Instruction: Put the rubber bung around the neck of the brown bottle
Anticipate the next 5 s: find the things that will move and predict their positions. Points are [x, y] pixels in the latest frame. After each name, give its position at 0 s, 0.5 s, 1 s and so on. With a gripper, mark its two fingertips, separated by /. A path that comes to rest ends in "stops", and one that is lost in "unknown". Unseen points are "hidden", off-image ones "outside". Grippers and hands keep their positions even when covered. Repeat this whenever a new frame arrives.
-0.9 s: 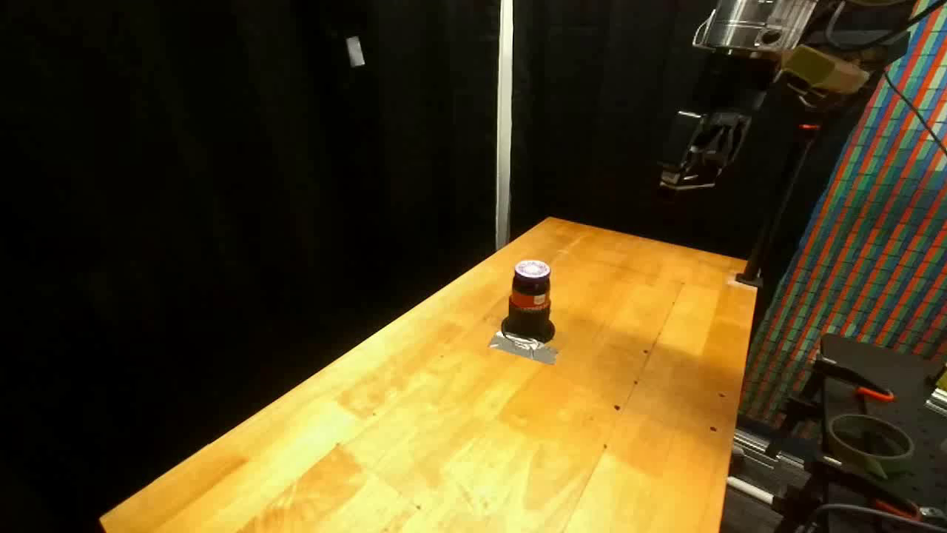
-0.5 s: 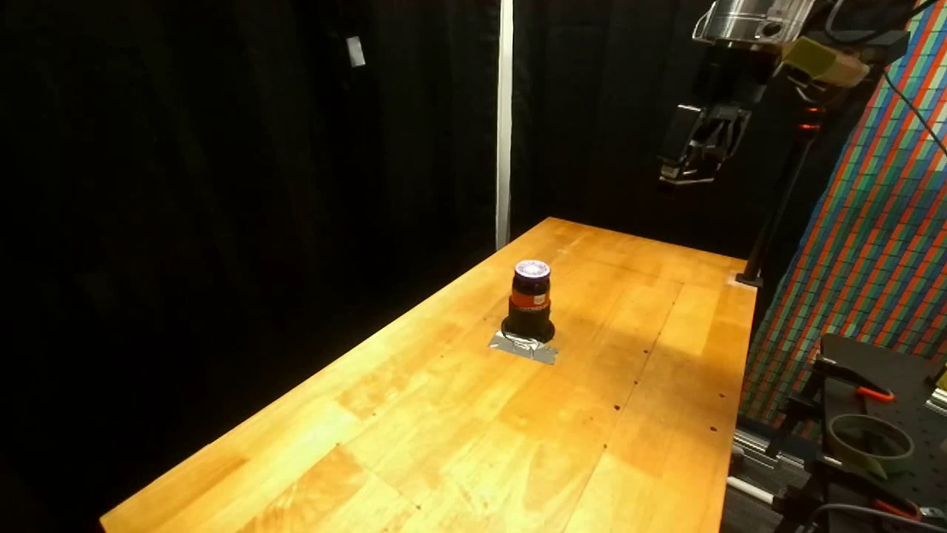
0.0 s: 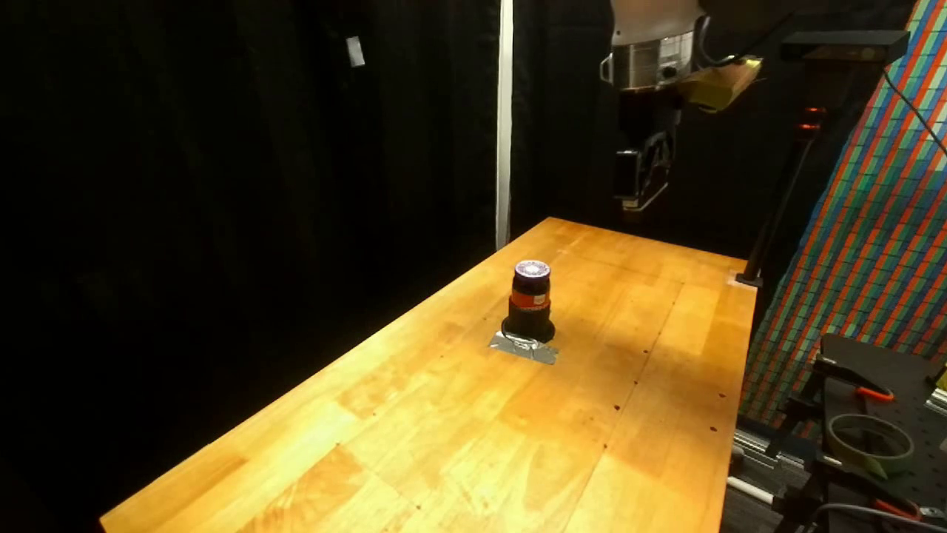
thin rubber band: [647, 197] [554, 219] [515, 237] [512, 257] [523, 265] [534, 269] [538, 272] [539, 280] stops
gripper: [656, 193]/[634, 218] [560, 213]/[541, 236] [526, 235]/[505, 253] [522, 258]/[501, 274] [535, 266]/[515, 283] [547, 270]/[530, 288] [557, 268]/[541, 285] [563, 279]/[549, 297] [555, 286]/[539, 306] [554, 286]/[535, 305] [573, 291]/[555, 311]

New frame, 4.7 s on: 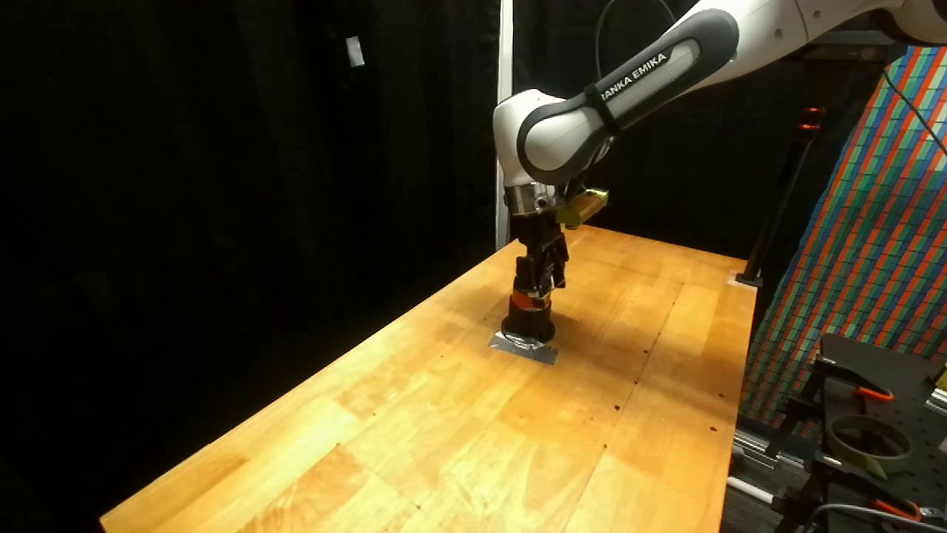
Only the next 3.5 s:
gripper: [560, 287]/[541, 307] [572, 297]/[558, 313] [573, 306]/[569, 310] [574, 299]/[569, 302] [568, 290]/[564, 292] [572, 278]/[568, 279] stops

